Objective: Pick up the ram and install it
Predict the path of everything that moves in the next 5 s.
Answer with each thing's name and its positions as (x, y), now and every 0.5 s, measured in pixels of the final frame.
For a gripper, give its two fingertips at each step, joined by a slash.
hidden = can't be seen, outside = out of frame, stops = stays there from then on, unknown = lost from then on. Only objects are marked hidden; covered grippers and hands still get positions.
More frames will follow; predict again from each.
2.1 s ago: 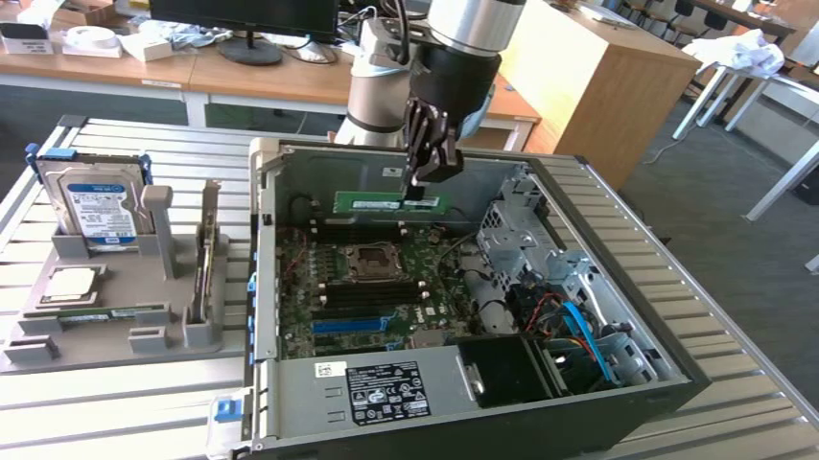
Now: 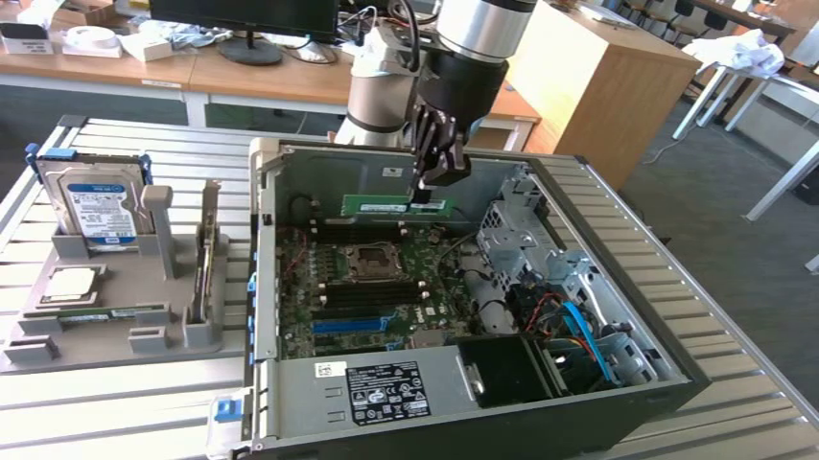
green RAM stick: (397, 206) (397, 208) (396, 210) (395, 215) (395, 218) (394, 221) stops
gripper: (417, 200)/(417, 201) (417, 201)/(417, 202) (416, 205)/(416, 206) (414, 210)/(414, 211) (413, 214)/(413, 215) stops

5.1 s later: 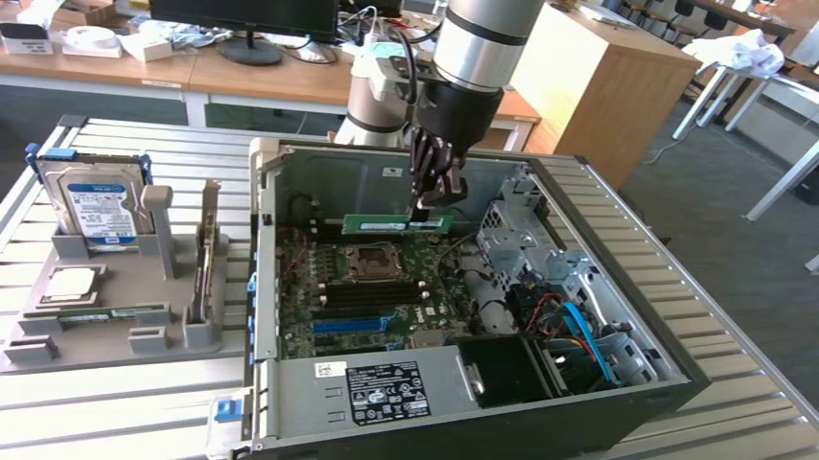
green RAM stick: (397, 225) (397, 225) (397, 228) (397, 230) (396, 232) (395, 234) (395, 236) (394, 237) (394, 239) stops
gripper: (416, 219)/(416, 220) (416, 221)/(416, 221) (415, 223)/(416, 224) (415, 225)/(415, 226) (414, 227)/(414, 228) (414, 229)/(414, 230) (413, 231)/(414, 232) (413, 233)/(413, 234) (412, 235)/(413, 235) stops

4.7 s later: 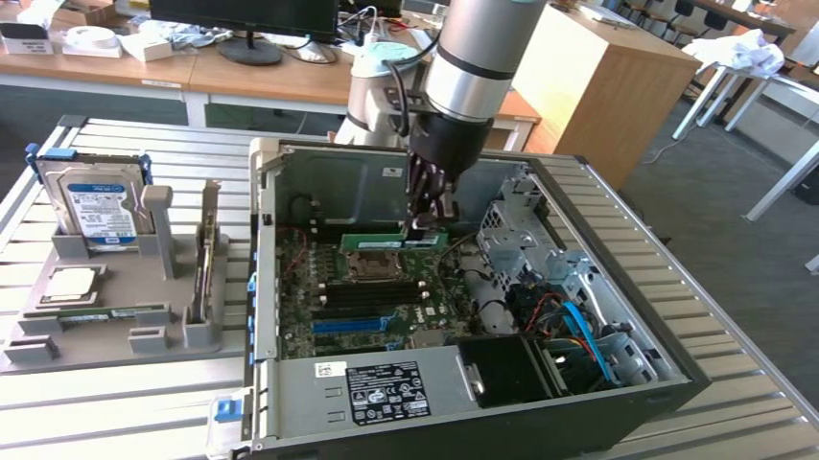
green RAM stick: (393, 243) (393, 245) (392, 246) (392, 249) (392, 251) (391, 253) (390, 254) (389, 257) stops
gripper: (411, 238)/(412, 239) (411, 240)/(411, 241) (410, 243)/(410, 244) (409, 245)/(409, 246) (409, 247)/(409, 248) (408, 249)/(408, 250) (407, 251)/(408, 252) stops

